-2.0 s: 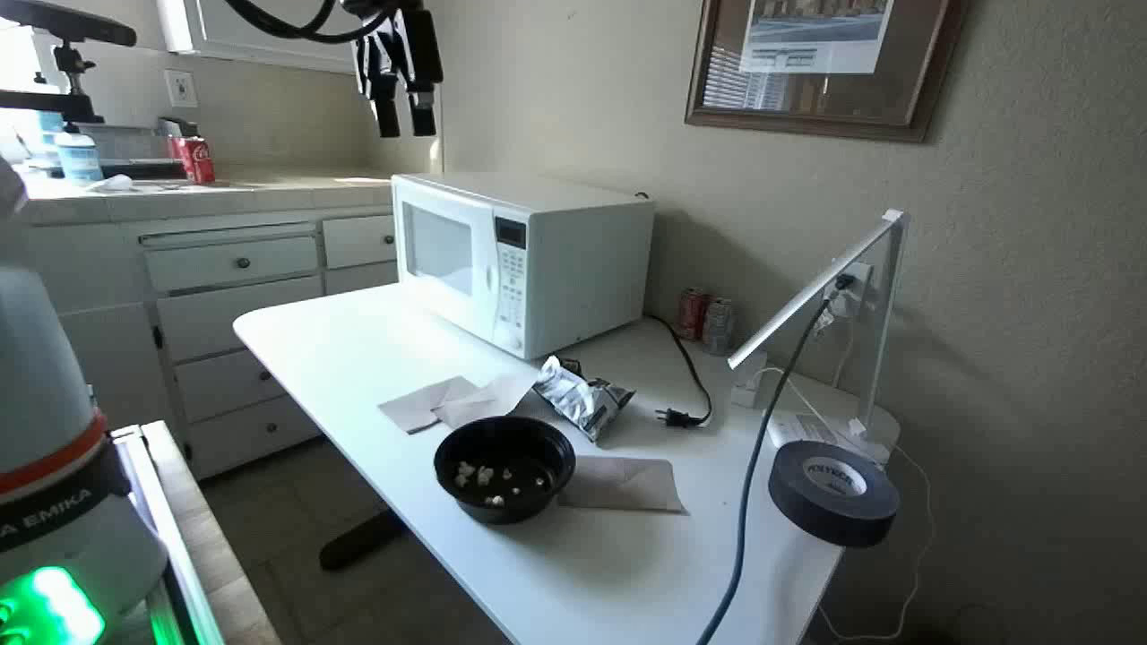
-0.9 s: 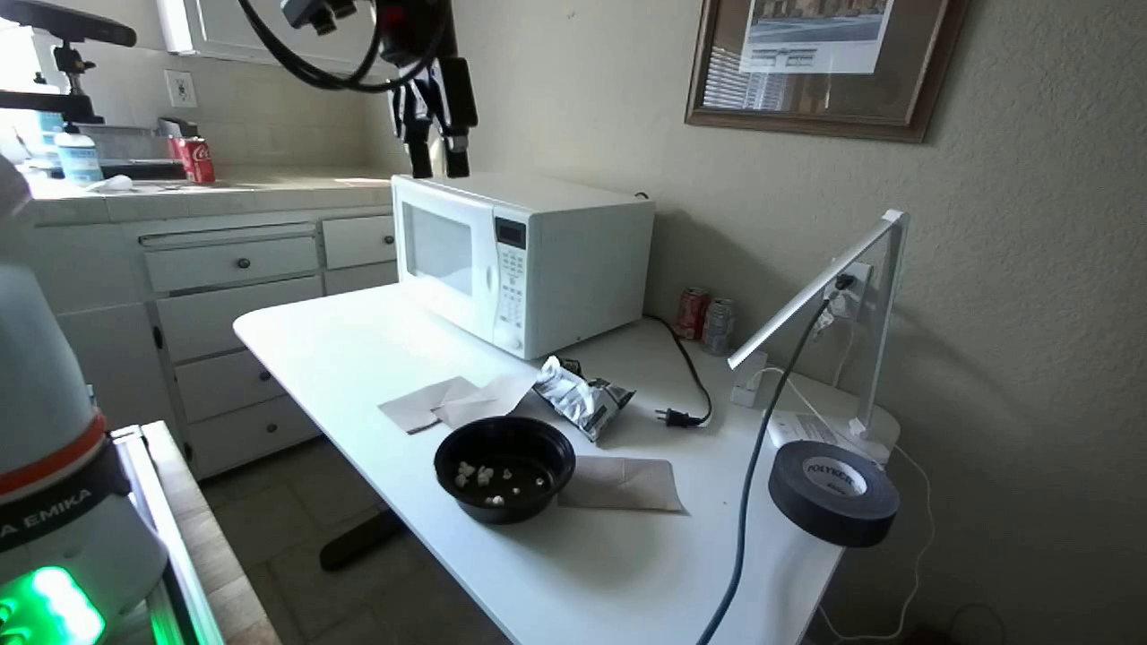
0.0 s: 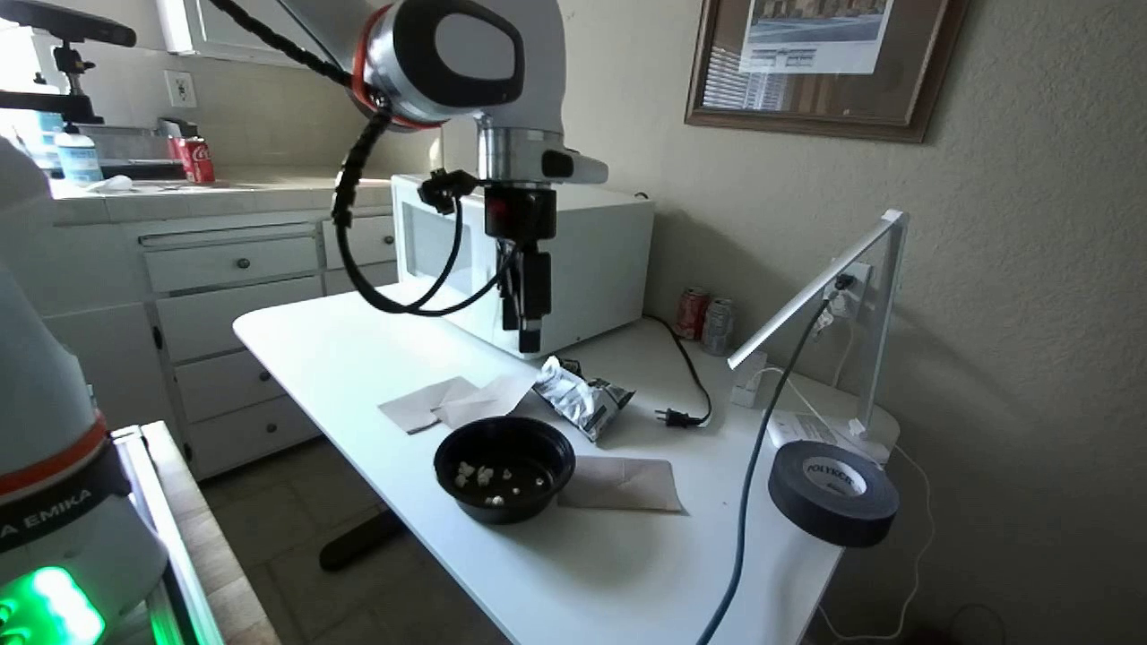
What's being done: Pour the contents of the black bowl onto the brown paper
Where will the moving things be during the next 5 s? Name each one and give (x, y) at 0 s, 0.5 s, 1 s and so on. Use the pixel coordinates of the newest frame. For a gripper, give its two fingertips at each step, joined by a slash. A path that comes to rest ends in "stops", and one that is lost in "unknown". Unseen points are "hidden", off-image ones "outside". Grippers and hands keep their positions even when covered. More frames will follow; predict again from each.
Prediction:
black bowl: (504, 469) (504, 469) (504, 469) (504, 469) (504, 469) (504, 469) (502, 468) (525, 451) (529, 446) (530, 443) (529, 436)
popcorn pieces: (493, 480) (493, 480) (493, 480) (493, 480) (493, 480) (493, 480) (491, 478) (513, 455) (517, 448) (520, 443) (517, 437)
gripper: (532, 351)/(514, 332) (534, 421)/(538, 393) (557, 470)/(541, 433) (562, 475)/(543, 436) (552, 505)/(533, 458) (553, 508)/(534, 469) (554, 504)/(536, 470) (554, 494)/(548, 483) (560, 486)/(555, 478) (559, 478)/(554, 471) (563, 451)/(558, 444)

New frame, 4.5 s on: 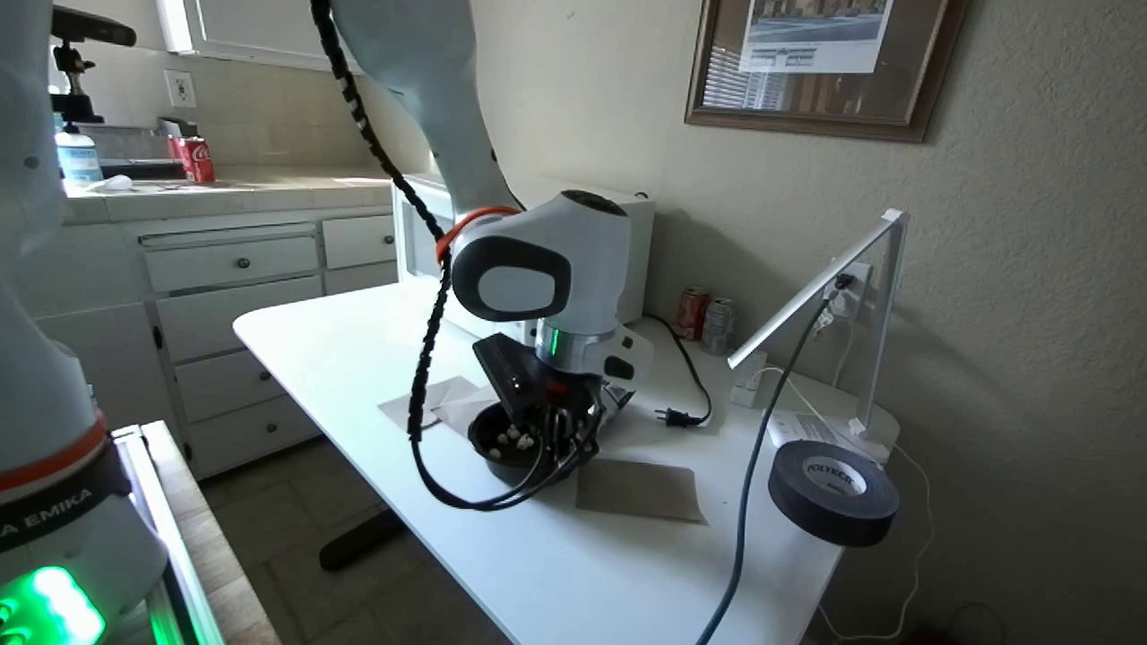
black bowl: (530, 443) (529, 435) (527, 428) (527, 428) (527, 430) (527, 430) (529, 430) (535, 423) (534, 415) (533, 407) (527, 394)
popcorn pieces: (520, 443) (517, 436) (514, 430) (514, 430) (514, 430) (514, 430) (516, 430) (522, 423) (523, 415) (523, 408) (518, 397)
gripper: (560, 477)/(555, 469) (563, 449)/(558, 442) (555, 426)/(550, 419) (561, 430)/(539, 408) (565, 448)/(528, 411) (569, 454)/(529, 416) (573, 467)/(540, 434) (572, 463)/(561, 451) (566, 454)/(563, 451) (568, 443)/(565, 441) (568, 411)/(565, 408)

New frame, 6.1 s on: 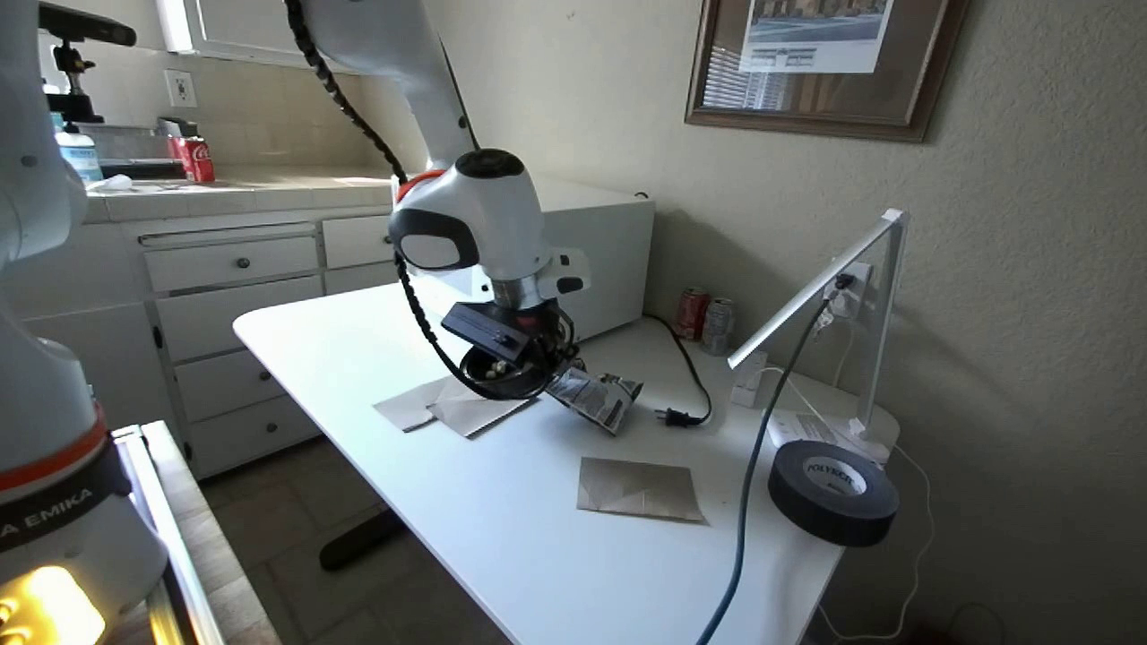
gripper: (553, 379)/(550, 378) (562, 358)/(559, 357) (566, 357)/(563, 356) (563, 346)/(560, 346) (561, 358)/(557, 358) (557, 365)/(554, 365) (554, 362)/(551, 362) (549, 354)/(545, 354) (557, 341)/(553, 341) stops

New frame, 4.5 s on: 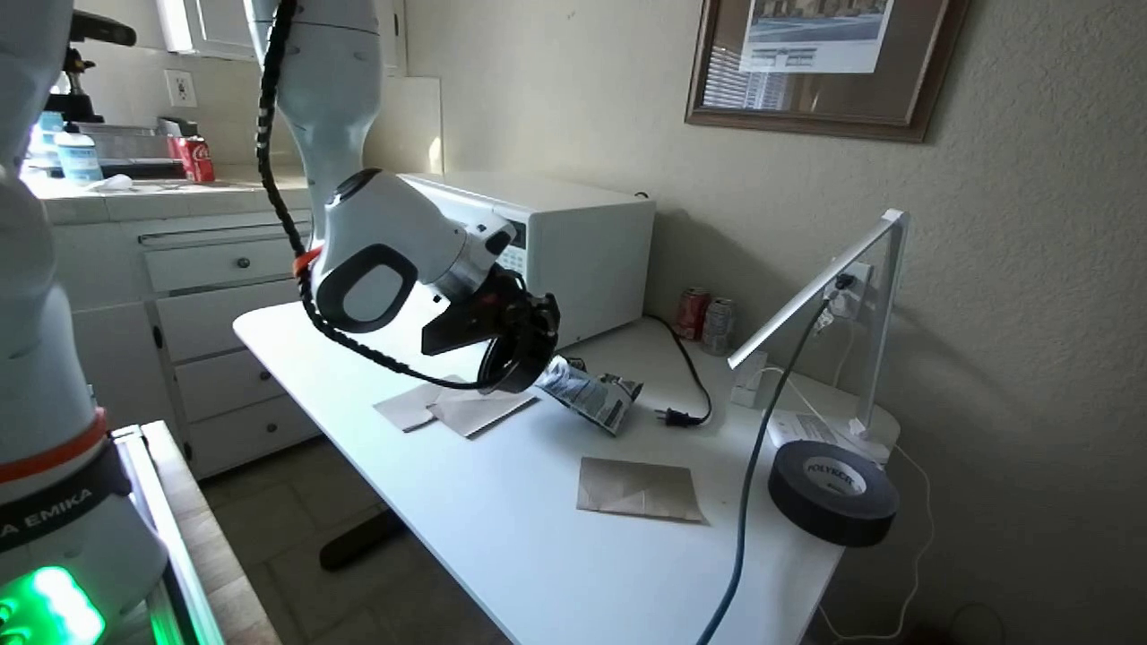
black bowl: (516, 353) (516, 351) (518, 348) (525, 338) (530, 331) (526, 336) (533, 326) (532, 326) (523, 336) (515, 344) (524, 329)
popcorn pieces: (514, 366) (514, 363) (516, 360) (523, 352) (528, 347) (523, 352) (529, 342) (527, 342) (519, 354) (512, 363) (520, 348)
gripper: (555, 340)/(552, 340) (553, 336)/(551, 337) (553, 329)/(550, 330) (556, 317)/(553, 318) (561, 310)/(558, 311) (557, 316)/(554, 318) (565, 302)/(562, 304) (560, 310)/(558, 311) (555, 313)/(552, 314) (547, 324)/(545, 325) (557, 301)/(555, 302)

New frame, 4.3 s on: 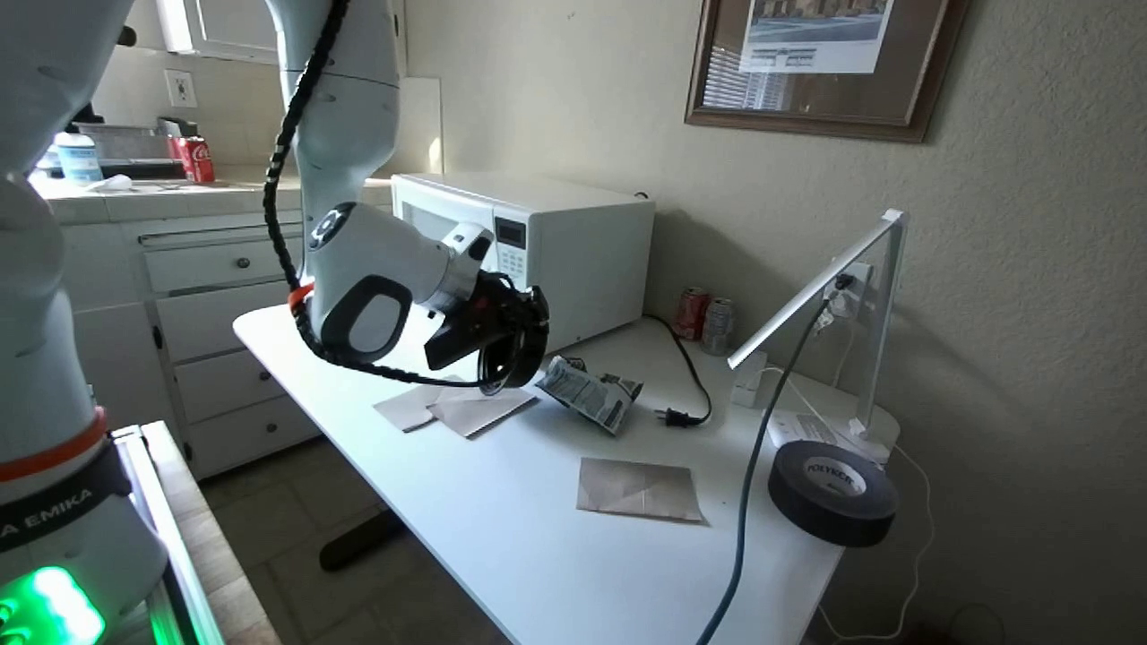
black bowl: (513, 349) (521, 334) (529, 320) (534, 312) (536, 310) (539, 307) (536, 312) (525, 315) (514, 322) (505, 340) (504, 344)
popcorn pieces: (509, 367) (517, 353) (525, 339) (529, 333) (531, 332) (532, 332) (528, 340) (507, 359) (482, 379) (469, 386) (466, 387)
gripper: (546, 327)/(544, 328) (552, 312)/(549, 313) (560, 297)/(557, 299) (566, 271)/(564, 273) (558, 281)/(556, 282) (561, 278)/(558, 281) (560, 288)/(557, 290) (546, 270)/(544, 273) (534, 286)/(533, 289) (527, 304)/(526, 307) (523, 308)/(521, 311)

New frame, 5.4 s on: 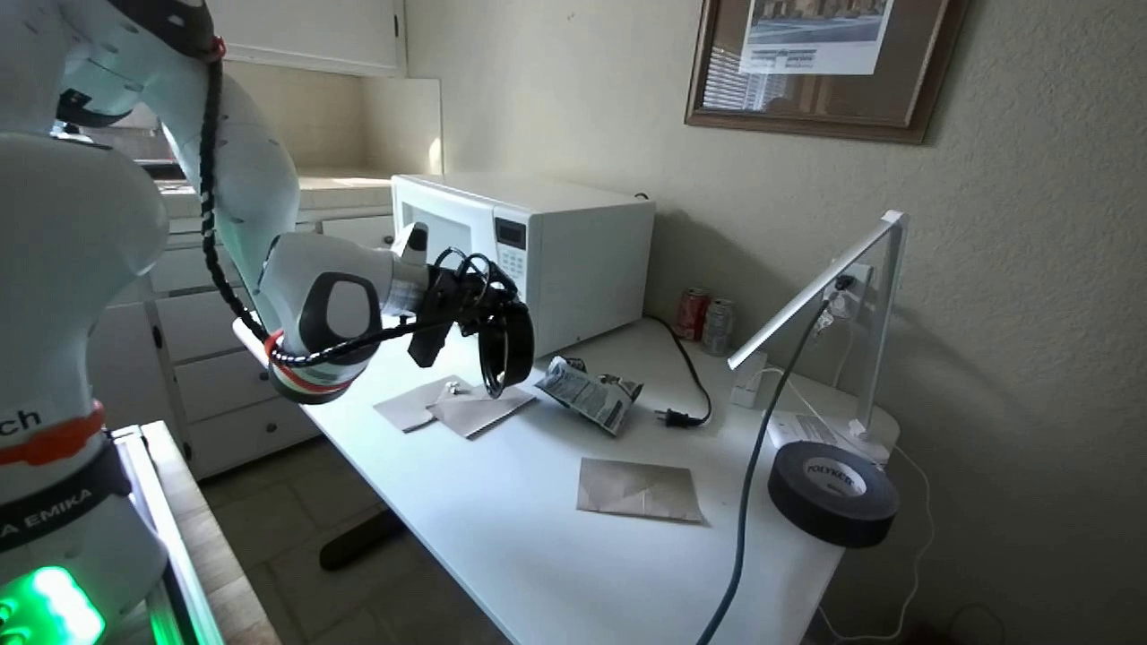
black bowl: (507, 348) (502, 334) (510, 342) (518, 351) (532, 356) (546, 364) (544, 372) (539, 380) (532, 388) (524, 395) (515, 404)
gripper: (524, 310)/(522, 313) (516, 296)/(515, 299) (519, 296)/(518, 299) (531, 313)/(529, 316) (547, 319)/(546, 322) (569, 328)/(567, 331) (579, 348)/(576, 349) (580, 368)/(577, 368) (572, 378)/(569, 378) (566, 394)/(563, 394) (555, 423)/(552, 421)

